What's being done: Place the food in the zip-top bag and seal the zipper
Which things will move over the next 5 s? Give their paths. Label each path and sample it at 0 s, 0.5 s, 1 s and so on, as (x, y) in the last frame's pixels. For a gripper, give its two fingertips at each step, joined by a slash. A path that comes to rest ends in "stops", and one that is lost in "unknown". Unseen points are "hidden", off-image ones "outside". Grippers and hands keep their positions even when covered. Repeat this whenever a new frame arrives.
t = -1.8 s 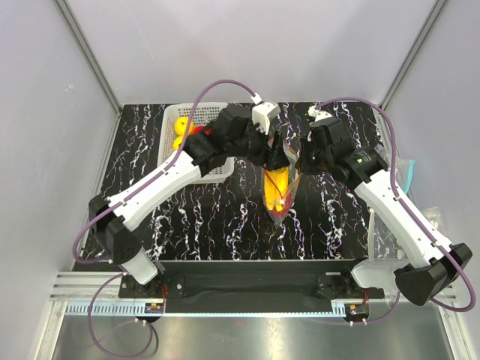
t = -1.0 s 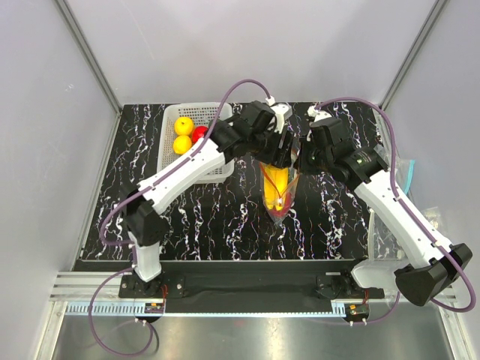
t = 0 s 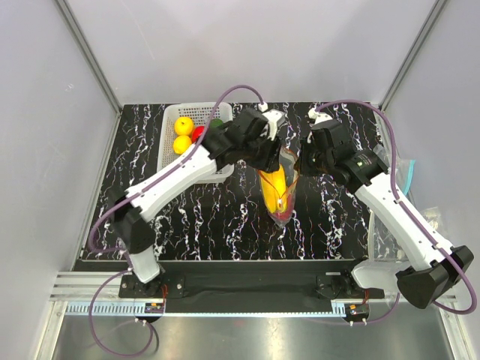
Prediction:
yellow banana bunch: (273, 187) (275, 178) (284, 164) (284, 168) (284, 173) (285, 177) stops
robot's left gripper: (267, 163)/(278, 168) (264, 164)/(273, 174) (275, 154)/(284, 164) (278, 168)/(287, 179) (277, 184)/(288, 203) (278, 171)/(294, 195) (284, 167)/(291, 175) (292, 172)/(298, 178) (275, 168)/(280, 172) (284, 183)/(285, 183) (267, 165)/(275, 171)
robot's right gripper: (296, 166)/(296, 166) (296, 167)/(296, 167) (296, 166)/(296, 166) (298, 166)/(298, 166) (300, 167)/(300, 167) (300, 168)/(300, 168) (300, 168)/(300, 168) (305, 171)/(305, 171) stops

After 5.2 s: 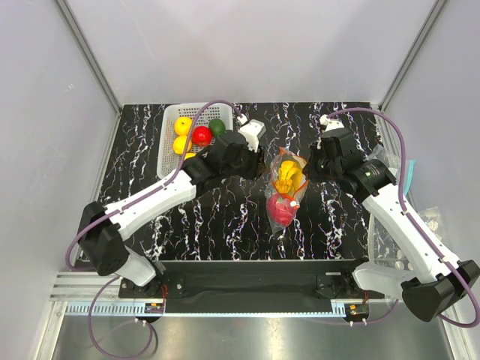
yellow banana bunch: (288, 177) (288, 177) (288, 177) (288, 177) (288, 177) (288, 176) (290, 179) (289, 181) (282, 183) (285, 189) (281, 192)
pink dragon fruit: (281, 209) (281, 209) (281, 209) (281, 209) (281, 209) (281, 209) (286, 213) (292, 214) (287, 214) (296, 218) (296, 219)
robot's left gripper: (259, 165)/(267, 169) (271, 171)/(278, 174) (272, 178)/(272, 178) (263, 175)/(270, 178) (266, 173)/(275, 176) (272, 173)/(272, 173) (272, 162)/(272, 162) (270, 172)/(270, 172) (259, 160)/(269, 162) (189, 116)/(213, 111) (178, 152)/(202, 148)

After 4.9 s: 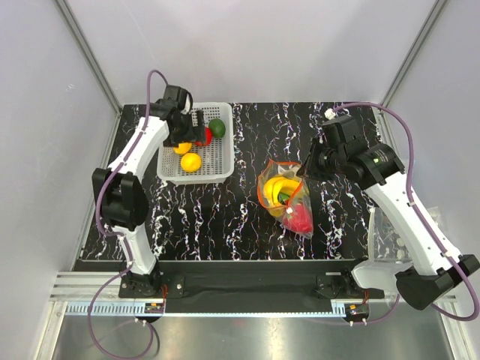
clear zip-top bag with orange zipper: (287, 196) (281, 196) (282, 199) (280, 199) (285, 200) (287, 203) (289, 203) (288, 208) stops
yellow banana bunch: (281, 192) (280, 191) (281, 193) (279, 193) (285, 194) (286, 197) (288, 197) (283, 204) stops
pink dragon fruit: (297, 218) (287, 222) (285, 226) (282, 225) (290, 225) (293, 227) (296, 227) (297, 228) stops
yellow pear: (191, 162) (191, 162) (191, 162) (196, 153) (205, 148) (236, 168) (266, 193) (281, 199) (287, 203) (288, 206) (289, 208)
robot's left gripper: (178, 146)/(203, 143) (178, 163)/(201, 162) (181, 166)/(202, 165) (188, 163)/(200, 163) (195, 152)/(206, 152) (223, 164)/(233, 168) (255, 198)/(263, 207) (271, 199)/(277, 206) (272, 203)/(279, 210) (273, 204)/(290, 221) (230, 174)/(251, 186)
robot's right gripper: (299, 174)/(299, 174) (293, 172)/(293, 172) (293, 178)/(293, 178) (295, 179)/(295, 179) (295, 179)/(295, 179) (302, 181)/(302, 181) (300, 182)/(300, 182) (296, 184)/(296, 184) (297, 186)/(297, 186) (298, 187)/(298, 187) (301, 188)/(301, 188)

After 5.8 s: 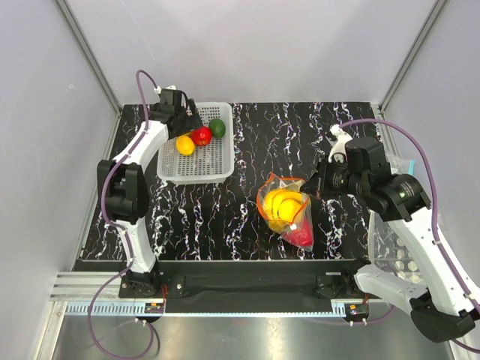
pink dragon fruit: (299, 232) (300, 234) (301, 235) (301, 237) (302, 237) (300, 237) (302, 239) (303, 238) (298, 237) (293, 236) (288, 235)
yellow lemon: (185, 145) (184, 146) (185, 149) (203, 145) (245, 169) (233, 161) (202, 153) (199, 164) hidden hidden hidden
robot's left gripper: (177, 134)/(199, 126) (173, 149)/(190, 142) (181, 152)/(193, 146) (192, 152)/(204, 147) (252, 189)/(265, 195) (224, 166)/(239, 168) (184, 155)/(198, 151) (184, 163)/(205, 156) (232, 202)/(251, 206) (251, 212)/(267, 216) (271, 210)/(271, 210)
robot's right gripper: (302, 188)/(302, 188) (305, 189)/(305, 189) (305, 190)/(305, 190) (305, 192)/(305, 192) (304, 192)/(304, 192) (305, 192)/(305, 192) (306, 194)/(306, 194) stops

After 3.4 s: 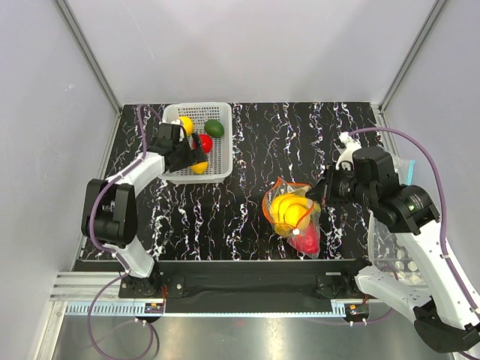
clear zip-top bag with orange zipper: (293, 215) (291, 213) (290, 210) (288, 208) (286, 206) (272, 189) (284, 208) (282, 202) (268, 191) stops
yellow banana bunch: (288, 211) (287, 209) (285, 206) (284, 203) (282, 200) (267, 190) (278, 212) (277, 210) (263, 196) stops
pink dragon fruit: (305, 238) (299, 237) (294, 236) (289, 235) (284, 234) (262, 208) (289, 236) (285, 231) (270, 216) stops
yellow pear: (296, 216) (296, 214) (295, 213) (294, 211) (293, 209) (279, 200) (293, 215) (294, 211) (278, 193) stops
yellow lemon: (199, 164) hidden hidden hidden hidden (211, 157) hidden hidden (211, 157) stops
robot's left gripper: (185, 166)/(206, 159) (226, 186)/(246, 189) (248, 211)/(264, 215) (264, 210)/(270, 211) (269, 189)/(269, 189) (272, 177)/(272, 177) (268, 194)/(268, 194) (261, 182)/(261, 182) (255, 172)/(255, 172) (255, 172)/(255, 172) (252, 175)/(252, 175)
robot's right gripper: (307, 194)/(307, 194) (308, 196)/(308, 196) (309, 196)/(309, 196) (308, 196)/(308, 196) (309, 195)/(309, 195) (292, 183)/(292, 183) (283, 183)/(292, 186) (284, 204)/(296, 202) (275, 209)/(285, 207) (289, 198)/(298, 195) (279, 195)/(289, 190)

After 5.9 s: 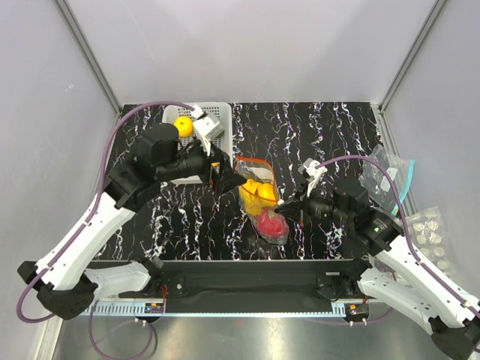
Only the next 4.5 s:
clear zip-top bag with orange zipper: (262, 200) (270, 219) (275, 229) (276, 233) (272, 227) (270, 226) (264, 226) (262, 225) (261, 219) (263, 219)
yellow banana bunch: (253, 196) (262, 208) (266, 216) (267, 221) (259, 218) (256, 218) (250, 217) stops
pink dragon fruit: (271, 224) (273, 243) (282, 250) (285, 251) (284, 238) (283, 238) (277, 236) stops
yellow pear: (267, 195) (273, 214) (276, 220) (277, 222) (270, 217) (267, 217) (262, 215) stops
robot's left gripper: (230, 159)/(247, 179) (266, 165)/(268, 198) (281, 199)/(268, 228) (288, 205)/(279, 225) (279, 213)/(279, 213) (275, 215)/(275, 215) (271, 212)/(271, 212) (271, 201)/(272, 215) (277, 181)/(278, 197) (280, 191)/(280, 199)
robot's right gripper: (276, 207)/(276, 207) (281, 213)/(281, 213) (285, 219)/(285, 219) (286, 221)/(286, 221) (286, 215)/(288, 212) (284, 214)/(290, 207) (284, 210)/(285, 209) (285, 210)/(285, 210) (284, 206)/(284, 206) (283, 205)/(283, 205)

